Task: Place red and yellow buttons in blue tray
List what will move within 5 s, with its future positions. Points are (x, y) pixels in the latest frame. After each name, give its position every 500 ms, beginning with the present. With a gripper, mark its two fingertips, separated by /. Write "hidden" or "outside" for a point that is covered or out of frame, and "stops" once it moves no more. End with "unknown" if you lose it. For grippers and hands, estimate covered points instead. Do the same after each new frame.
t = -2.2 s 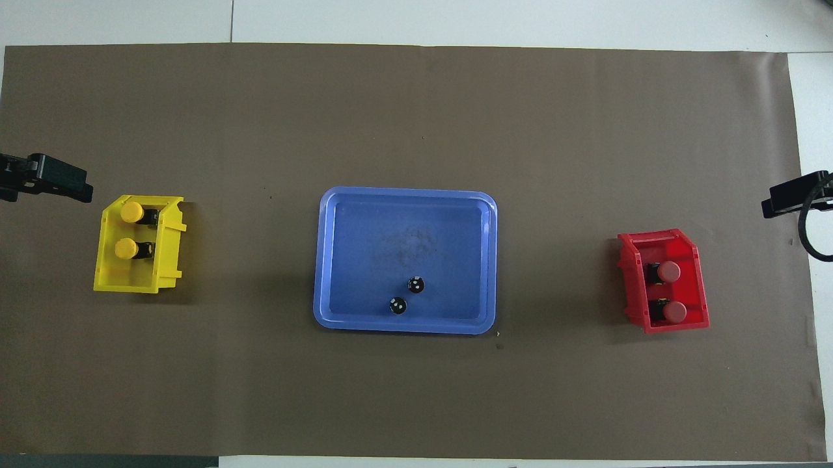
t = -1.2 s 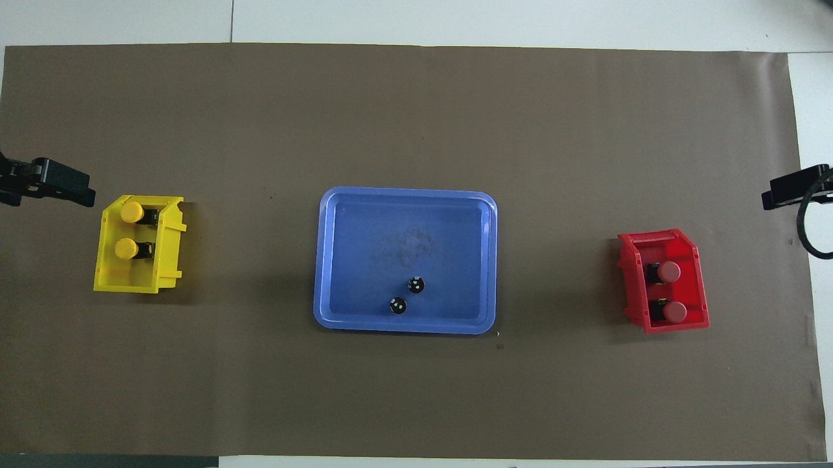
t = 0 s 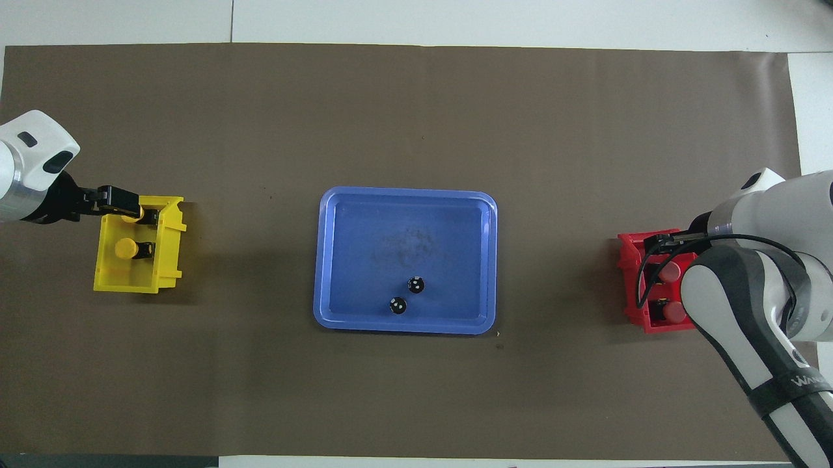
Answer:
yellow push button: (138, 213) (138, 213) (138, 213) (138, 213) (138, 213) (128, 208) (120, 198) (177, 195) (225, 195) (230, 194) (277, 200)
red push button: (664, 272) (664, 272) (664, 272) (664, 272) (664, 272) (667, 269) (655, 255) (557, 204) hidden hidden (422, 239)
robot's left gripper: (133, 210)/(77, 214) (138, 207)/(97, 210) (144, 206)/(110, 210) (149, 206)/(116, 210) (146, 207)/(123, 210) (135, 202)/(113, 205) (117, 188)/(92, 191) (191, 184)/(167, 189) (232, 182)/(209, 189) (236, 183)/(212, 189) (271, 183)/(248, 190)
robot's right gripper: (683, 246)/(649, 249) (681, 255)/(647, 257) (683, 259)/(650, 263) (682, 263)/(650, 267) (680, 268)/(649, 272) (681, 271)/(660, 274) (700, 250)/(678, 253) (549, 207)/(524, 205) (453, 227)/(430, 225) (436, 239)/(415, 238) (449, 232)/(404, 230)

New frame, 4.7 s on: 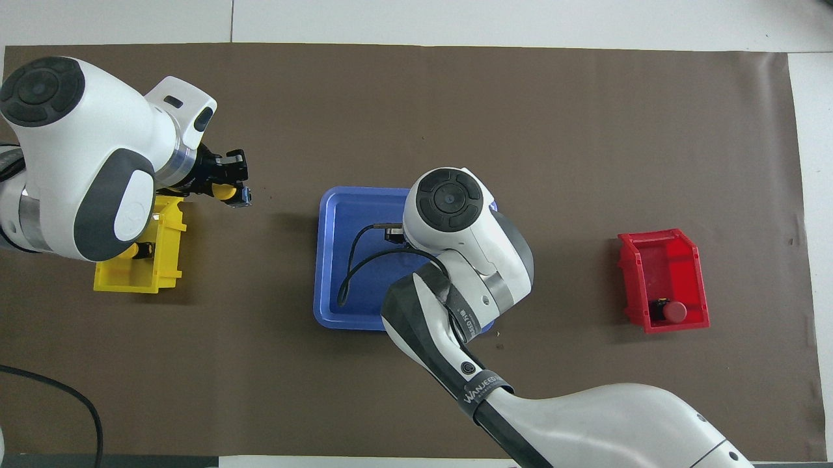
yellow push button: (230, 194) (304, 204) (358, 225) (383, 238) stops
red push button: (669, 312) (669, 312) hidden (669, 312) (669, 312) (669, 312) (669, 312) (669, 312) (672, 309) (679, 301) (685, 293)
robot's left gripper: (238, 181)/(214, 188) (305, 190)/(283, 197) (365, 215)/(344, 222) (389, 228)/(368, 234) (393, 226)/(362, 236) (328, 191)/(287, 205) (192, 161)/(132, 174) (91, 201)/(21, 205) (37, 219)/outside (93, 225)/(34, 224) (106, 237)/(52, 238)
robot's right gripper: (436, 241)/(414, 240) (477, 213)/(426, 212) (638, 230)/(582, 231) (711, 267)/(662, 275) (704, 284)/(665, 290) (693, 293)/(658, 299) (691, 298)/(657, 304) (690, 300)/(656, 306) (688, 302)/(657, 308) (683, 305)/(659, 309) (690, 301)/(668, 305)

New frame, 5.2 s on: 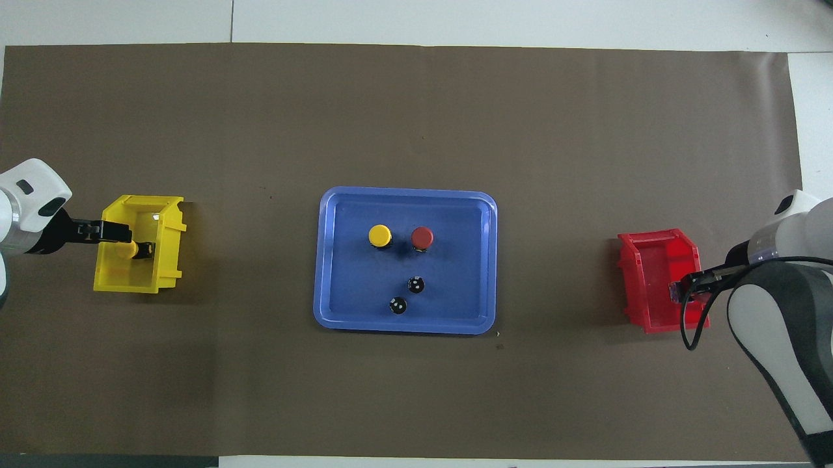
yellow push button: (133, 248) (133, 248) (133, 248) (133, 248) (133, 248) (134, 247) (183, 238) (273, 228) (334, 247) (341, 244) (343, 242)
red push button: (689, 290) (572, 261) (468, 235) (478, 230) (472, 233) stops
robot's left gripper: (126, 234)/(76, 235) (142, 233)/(107, 233) (144, 242)/(109, 244) (143, 240)/(108, 243) (142, 241)/(108, 245) (138, 242)/(116, 245) (116, 217)/(91, 219) (283, 218)/(259, 221) (341, 237)/(320, 241) (349, 236)/(328, 239) (351, 235)/(330, 238)
robot's right gripper: (710, 283)/(687, 287) (630, 229)/(603, 230) (482, 230)/(458, 229) (493, 226)/(470, 224) (486, 228)/(465, 226) (486, 229)/(460, 228) (550, 188)/(497, 182) (695, 163)/(629, 151) outside/(778, 188) outside/(773, 208) outside/(772, 210)

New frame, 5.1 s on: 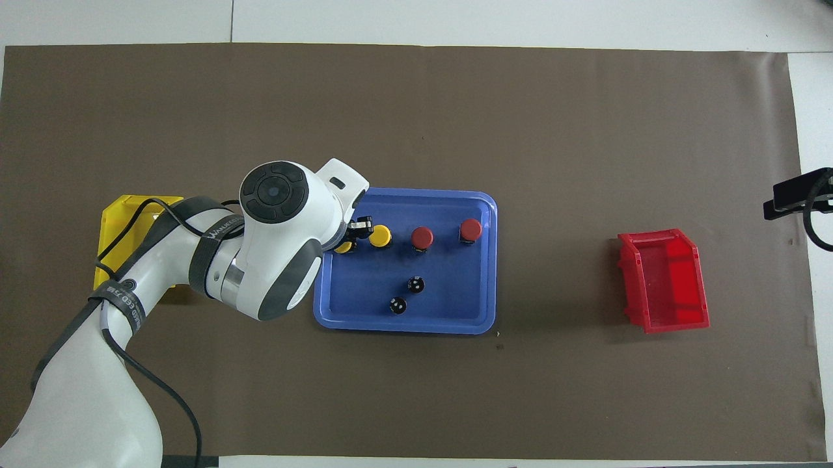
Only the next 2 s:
robot's left gripper: (351, 235)/(330, 238) (355, 230)/(328, 235) (339, 230)/(284, 238) (194, 199)/(130, 202) (86, 211)/(18, 209)

